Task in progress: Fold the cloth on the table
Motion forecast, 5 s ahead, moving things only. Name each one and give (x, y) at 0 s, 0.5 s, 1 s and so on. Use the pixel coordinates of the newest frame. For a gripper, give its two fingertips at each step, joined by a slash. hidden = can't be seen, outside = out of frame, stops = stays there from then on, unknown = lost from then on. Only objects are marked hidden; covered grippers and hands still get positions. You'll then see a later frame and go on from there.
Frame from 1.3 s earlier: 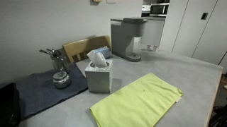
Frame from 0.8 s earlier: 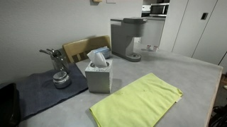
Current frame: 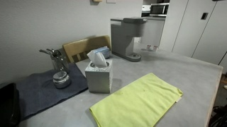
gripper: outside (200, 10)/outside (165, 42)/(141, 38) (151, 62)/(129, 56) (151, 63)/(130, 59) (145, 75)/(127, 80) (130, 83)/(110, 90) (127, 83)/(107, 90) (127, 89)/(107, 98) (122, 92)/(102, 103) (117, 100)/(97, 112)

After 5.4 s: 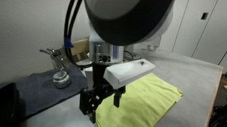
yellow-green cloth: (135, 105) (135, 105) (135, 105) (135, 105) (135, 106) (134, 106) (134, 106) (134, 106) (135, 104) (138, 103) (141, 101)
gripper: (115, 106)/(94, 120) (113, 109)/(90, 121) (114, 110)/(91, 121) (114, 113)/(92, 123) (114, 114)/(93, 124) (108, 118)/(98, 123) (103, 120)/(102, 120) (105, 119)/(104, 120) (107, 105)/(106, 106) (110, 100)/(110, 100) (119, 99)/(119, 100)

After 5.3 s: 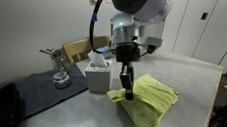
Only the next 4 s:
yellow-green cloth: (144, 101) (147, 100) (150, 98) (152, 96) (154, 94) (157, 89) (154, 86) (152, 92) (152, 92)
gripper: (129, 99)/(129, 99) (136, 94)/(136, 95) (141, 85)/(141, 85) (146, 81)/(146, 82) (152, 77)/(152, 77) (155, 72)/(155, 73) (156, 64)/(157, 64) (169, 59)/(174, 58) (182, 45)/(190, 44)

